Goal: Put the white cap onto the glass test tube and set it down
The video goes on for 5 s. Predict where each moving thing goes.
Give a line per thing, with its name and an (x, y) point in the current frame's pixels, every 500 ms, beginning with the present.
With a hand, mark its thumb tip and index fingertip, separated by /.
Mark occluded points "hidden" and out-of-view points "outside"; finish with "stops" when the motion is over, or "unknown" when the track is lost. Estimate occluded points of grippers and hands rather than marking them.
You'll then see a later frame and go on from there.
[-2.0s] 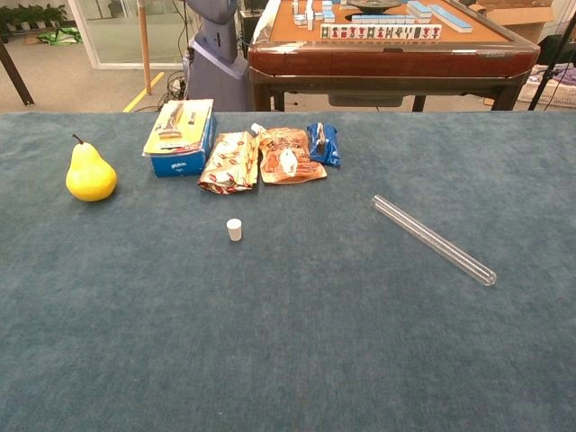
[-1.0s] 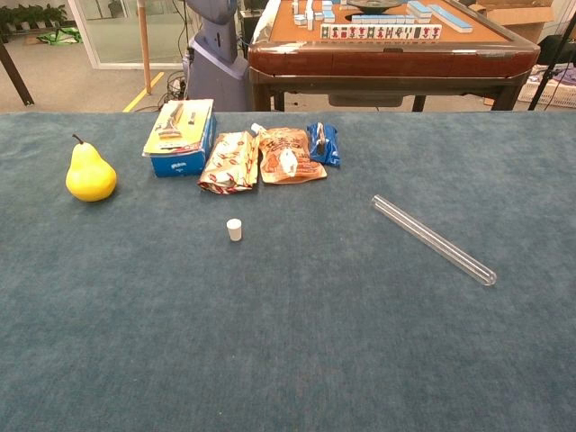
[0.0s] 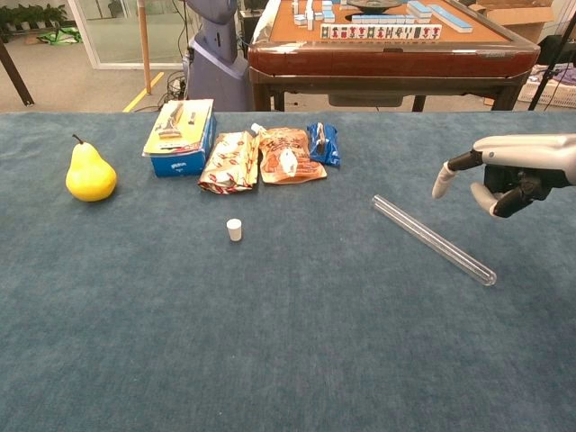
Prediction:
glass test tube: (434, 240) (433, 240) (425, 244) (398, 255) (397, 258) (396, 257) (395, 248) (393, 240) stops
right robot hand: (474, 185)/(436, 196) (454, 196)/(422, 206) (423, 210)/(396, 219) (392, 229)/(363, 234) (411, 257)/(376, 223) (419, 267)/(385, 217) (424, 258)/(395, 208) (412, 251)/(385, 207) (384, 243)/(373, 227) (387, 245)/(375, 229) (383, 247)/(371, 233)

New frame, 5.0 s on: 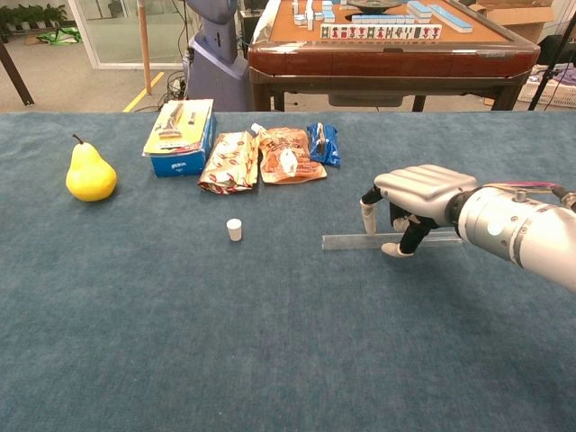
glass test tube: (393, 240) (393, 240) (390, 237) (387, 210) (423, 155) (451, 150) (464, 154) (470, 160) (477, 165) (480, 171) (477, 173)
left robot hand: outside outside outside outside outside (171, 200)/(203, 172) (196, 214)/(222, 190) (224, 228)/(240, 206) (232, 233)/(245, 211) (233, 236)/(242, 216) (232, 235)/(239, 219)
right robot hand: (383, 247)/(371, 233) (381, 249)/(370, 236) (380, 245)/(372, 235) (381, 219)/(372, 208) (418, 164)/(407, 150) (447, 161)/(434, 148) (460, 163)/(448, 152) (468, 168)/(455, 157) (475, 173)/(462, 161) (475, 180)/(464, 168) (475, 181)/(464, 171)

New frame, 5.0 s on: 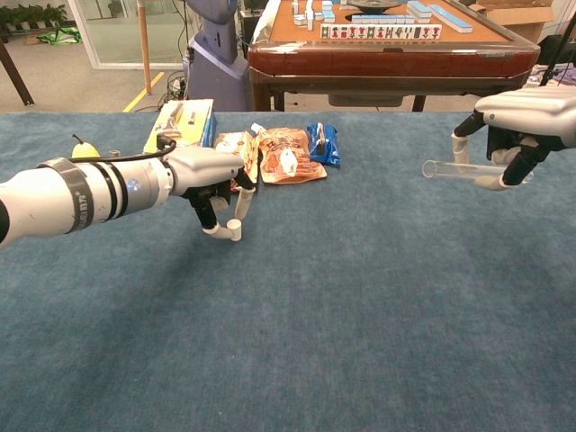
glass test tube: (477, 173) (478, 174) (458, 171) (393, 162) (326, 146) (305, 130) (298, 125) (298, 121) (299, 120) (300, 123) (301, 128)
white cap: (234, 229) (235, 228) (224, 187) (202, 89) (210, 29) (240, 38) (254, 41) (260, 41) (269, 43) (273, 50) (277, 60)
left robot hand: (232, 235)/(239, 219) (233, 232)/(239, 219) (222, 190)/(227, 176) (199, 92)/(201, 75) (207, 33)/(207, 12) (237, 41)/(238, 20) (253, 46)/(252, 24) (259, 48)/(259, 25) (267, 48)/(268, 25) (271, 56)/(273, 32) (276, 65)/(277, 42)
right robot hand: (475, 181)/(464, 171) (476, 183)/(464, 171) (458, 180)/(447, 168) (391, 171)/(384, 157) (325, 155)/(319, 141) (304, 140)/(299, 125) (296, 136)/(292, 121) (296, 131)/(292, 116) (298, 131)/(295, 115) (299, 133)/(297, 117) (298, 135)/(295, 120)

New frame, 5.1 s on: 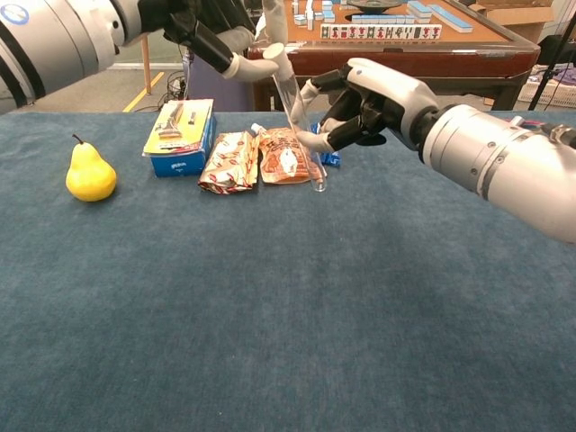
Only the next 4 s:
glass test tube: (301, 130) (305, 135) (319, 140) (304, 160) (277, 194) (280, 217) (280, 226) stops
white cap: (278, 62) (280, 70) (274, 93) (231, 146) (204, 202) (212, 225) (216, 249) stops
left robot hand: (277, 67)/(278, 44) (278, 75)/(278, 48) (233, 85)/(239, 17) (161, 108)/(191, 35) (137, 119)/(164, 46) (134, 127)/(163, 52) (123, 125)/(150, 54) (20, 123)/(40, 46) outside
right robot hand: (298, 135)/(294, 121) (297, 137)/(295, 124) (310, 145)/(306, 132) (289, 167)/(283, 156) (262, 204)/(255, 191) (266, 229)/(263, 217) (279, 235)/(261, 189) (431, 121)/(425, 103) outside

